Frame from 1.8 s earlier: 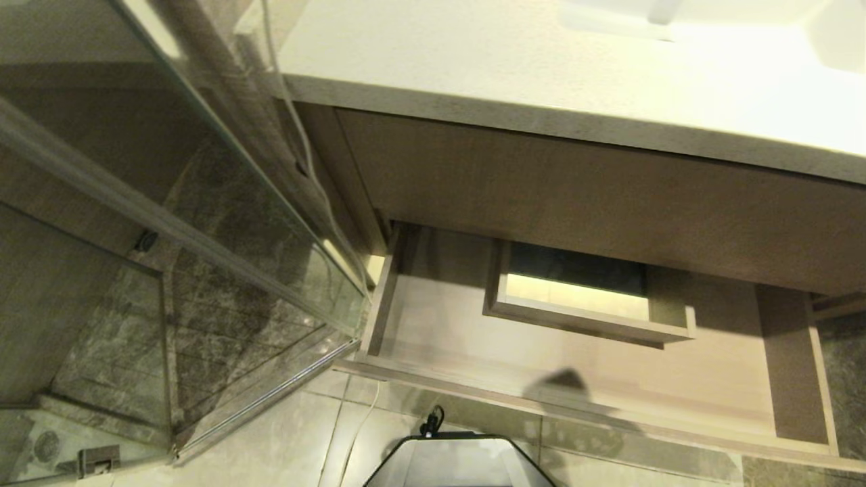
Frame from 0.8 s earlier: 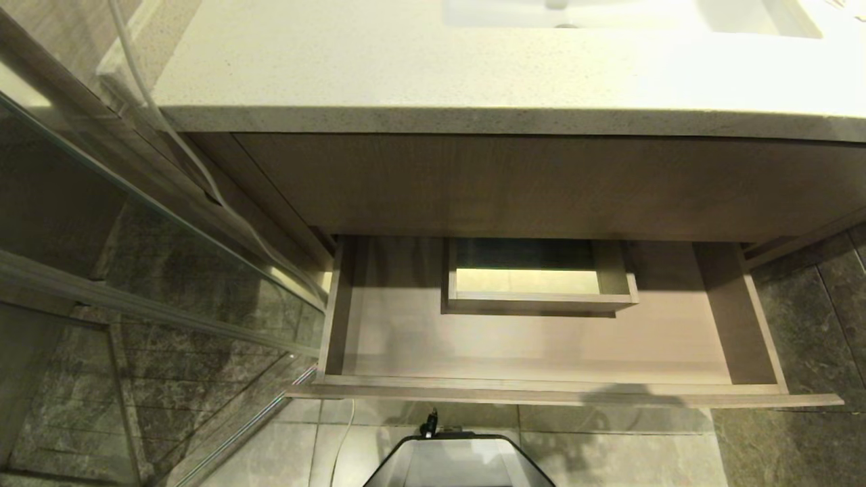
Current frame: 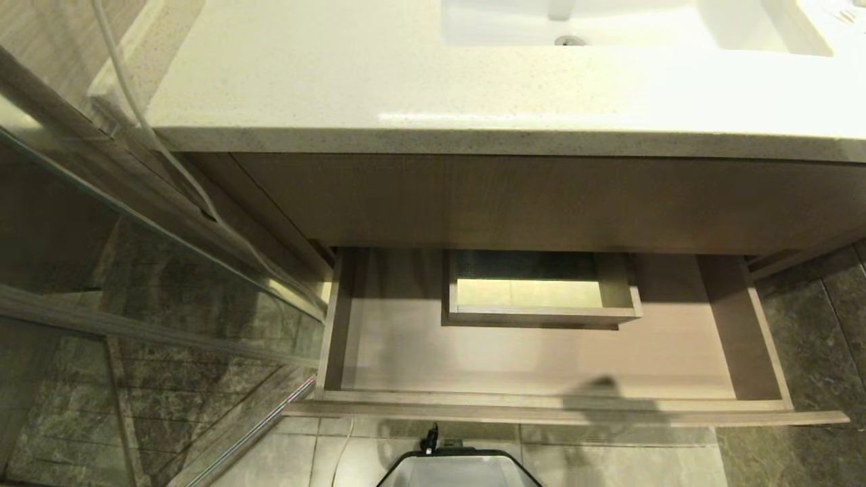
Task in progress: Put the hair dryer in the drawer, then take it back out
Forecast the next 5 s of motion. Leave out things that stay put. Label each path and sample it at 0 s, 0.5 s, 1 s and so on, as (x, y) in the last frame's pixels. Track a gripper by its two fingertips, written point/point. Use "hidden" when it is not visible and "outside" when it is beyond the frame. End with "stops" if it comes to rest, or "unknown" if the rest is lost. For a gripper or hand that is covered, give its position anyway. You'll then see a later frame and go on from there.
wooden vanity drawer: (553, 338) (556, 379) (558, 401) stops

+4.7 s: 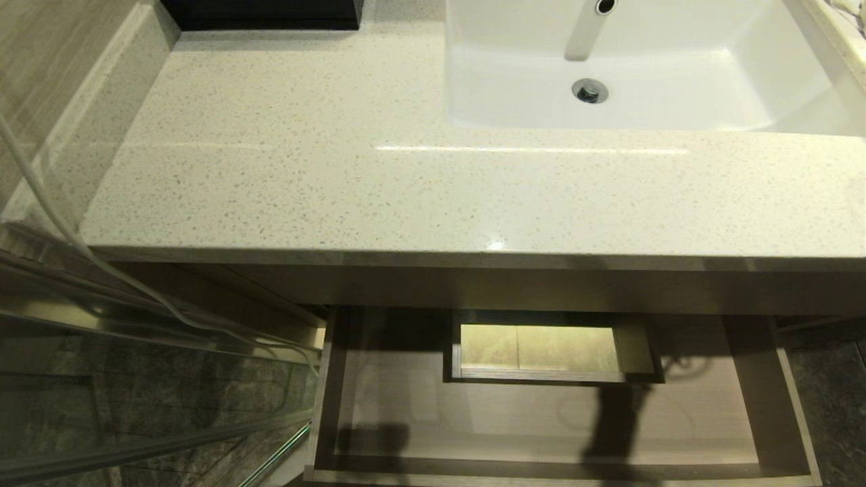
wooden vanity drawer: (558, 402) (558, 402) (558, 402) (558, 402) (558, 402) (558, 402) (558, 402) (557, 392) (556, 381) (553, 341) (548, 305)
white hair dryer: hidden hidden (862, 51) (861, 54) (859, 57) (859, 57) (859, 57) (852, 42) (846, 27) (832, 9) (854, 16)

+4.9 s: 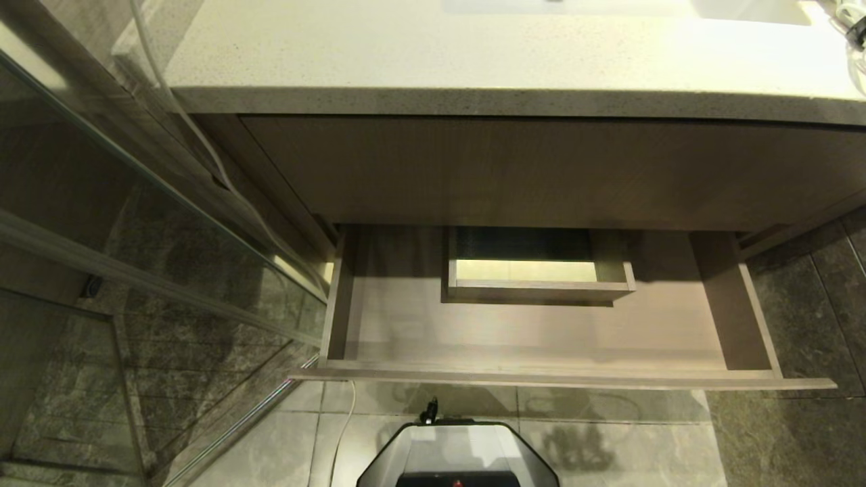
wooden vanity drawer: (548, 308) (547, 282) (551, 269) (561, 279) (562, 288) (561, 297) (560, 306) stops

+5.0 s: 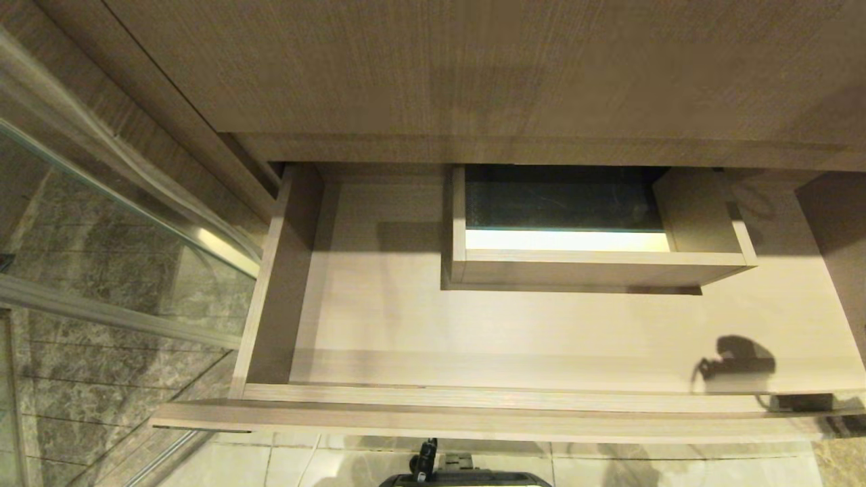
wooden vanity drawer: (560, 306) (560, 304) (560, 280) (557, 246) (555, 208) (552, 198) stops
robot's right gripper: outside outside outside outside (864, 287)/(865, 286) (817, 251)/(818, 249) (791, 216)/(792, 214) (779, 215)/(780, 213) (785, 240)/(786, 239) (812, 275)/(813, 274) (855, 367)/(857, 365)

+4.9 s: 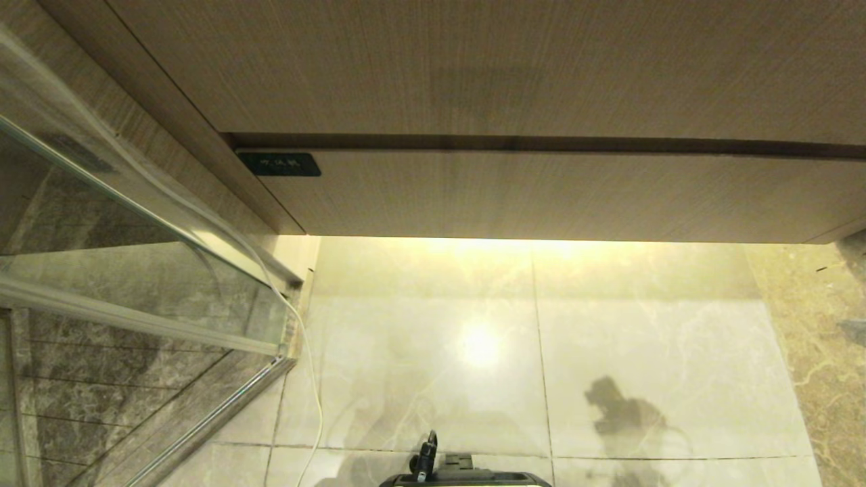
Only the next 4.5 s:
robot's right gripper: (847, 335)/(849, 333) (863, 477)/(865, 475) outside outside outside outside outside stops

